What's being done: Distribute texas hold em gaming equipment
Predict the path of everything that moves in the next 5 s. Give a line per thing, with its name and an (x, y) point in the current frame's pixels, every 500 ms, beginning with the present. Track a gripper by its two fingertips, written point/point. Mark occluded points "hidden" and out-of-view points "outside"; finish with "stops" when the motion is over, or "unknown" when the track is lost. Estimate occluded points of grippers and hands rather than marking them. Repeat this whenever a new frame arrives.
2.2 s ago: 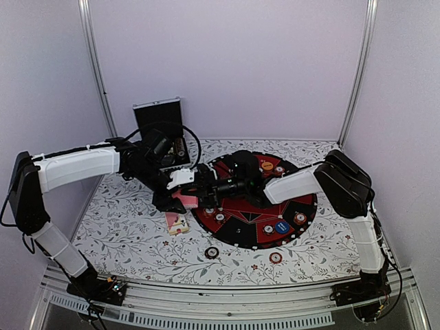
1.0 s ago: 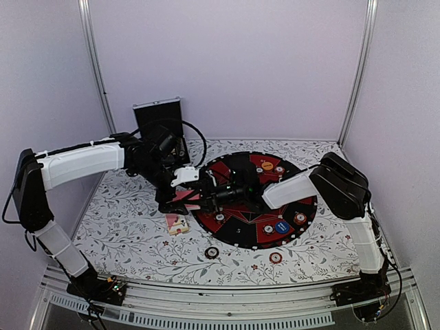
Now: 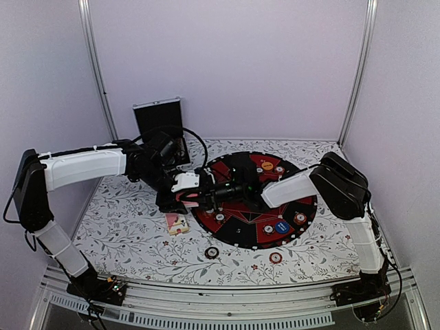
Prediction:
red-backed playing card: hidden hidden hidden hidden hidden (187, 197) (190, 197) (193, 196) (196, 195) (212, 183) (222, 171)
robot's left gripper: (187, 193)/(186, 213) (186, 195)/(185, 212) (186, 194)/(184, 211) (186, 194)/(185, 211) (185, 192)/(184, 209) (186, 191)/(185, 208) (185, 191)/(184, 209) (184, 191)/(184, 208) (182, 189)/(182, 207) (180, 190)/(180, 207) (178, 192)/(178, 209)
robot's right gripper: (180, 201)/(181, 204) (181, 201)/(182, 204) (181, 198)/(185, 204) (182, 198)/(185, 203) (186, 195)/(191, 204) (182, 194)/(188, 205) (190, 193)/(195, 202) (194, 192)/(197, 198) (200, 191)/(202, 194) (212, 185)/(212, 185) (228, 165)/(229, 166)

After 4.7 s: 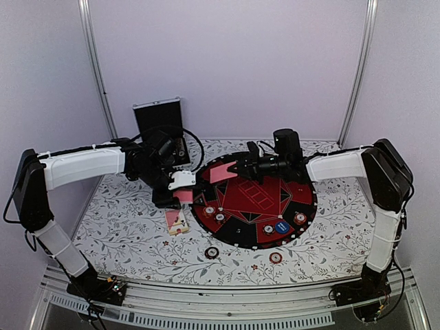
red-backed playing card: (223, 172) (221, 173) (216, 181) (213, 187) (212, 189) (212, 190) (212, 190) (212, 190) hidden hidden hidden
robot's right gripper: (229, 170)/(229, 171) (224, 173)/(224, 173) (220, 182)/(221, 182) (214, 186)/(218, 190) (216, 182)/(228, 190) (220, 181)/(236, 193) (193, 183)/(204, 200) (183, 185)/(192, 202) (174, 185)/(182, 201) (178, 189)/(183, 200) (187, 188)/(191, 196)

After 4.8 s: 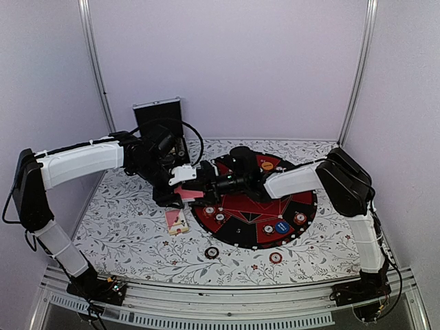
red-backed playing card: (191, 192) (201, 191) (220, 185) (251, 176) (274, 176) (274, 181) (275, 182) (274, 182) (272, 181) (269, 179) (266, 177)
robot's right gripper: (184, 188)/(189, 197) (194, 186)/(196, 191) (208, 190)/(209, 193) (257, 167)/(258, 168) (274, 174)/(275, 176) (274, 177)/(275, 180) (276, 174)/(281, 181) (279, 179)/(280, 181) (278, 177)/(278, 178) (273, 175)/(273, 176) (267, 171)/(273, 178)

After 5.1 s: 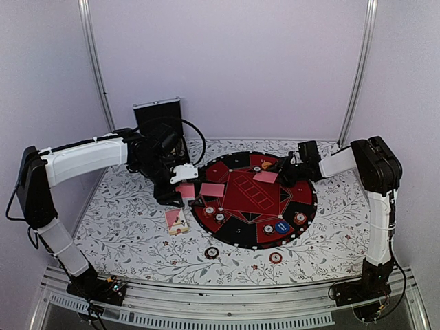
red-backed playing card: hidden hidden hidden hidden hidden hidden (193, 191) (197, 192) (202, 192) (208, 193) (224, 195)
robot's right gripper: (267, 169)/(274, 178) (278, 169)/(290, 181) (234, 172)/(246, 187) (200, 184)/(209, 200) (187, 186)/(195, 202) (178, 186)/(185, 202) (183, 189)/(189, 201) (190, 187)/(194, 197) (197, 186)/(200, 194) (207, 189)/(209, 193) (219, 185)/(220, 187)

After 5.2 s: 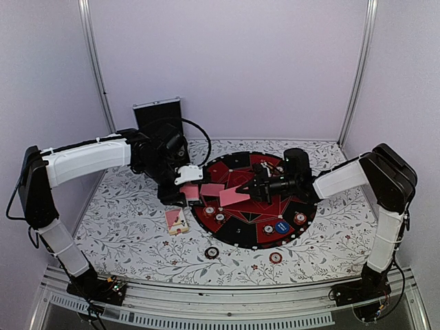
red-backed playing card: (234, 196) (260, 209) (266, 211) stops
robot's right gripper: (237, 190)/(238, 192) (263, 204)/(264, 205) (269, 206)/(269, 206) (270, 204)/(278, 208) (275, 191)/(288, 197) (222, 183)/(232, 194) (198, 188)/(206, 202) (188, 188)/(195, 203) (180, 189)/(186, 204) (184, 190)/(188, 202) (191, 188)/(194, 197)

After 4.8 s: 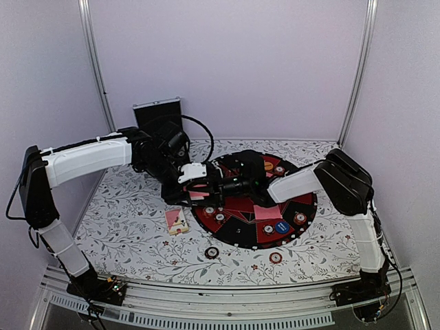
red-backed playing card: (197, 190) (202, 190) (206, 191) (215, 188) (216, 187) (217, 186) (217, 185) (220, 185) stops
robot's right gripper: (189, 188)/(192, 199) (197, 187)/(200, 195) (205, 187)/(206, 192) (215, 183)/(216, 187) (225, 176)/(226, 179) (218, 176)/(218, 178) (217, 177)/(222, 185) (222, 170)/(231, 180) (226, 176)/(240, 185) (226, 178)/(240, 187) (219, 178)/(232, 187)

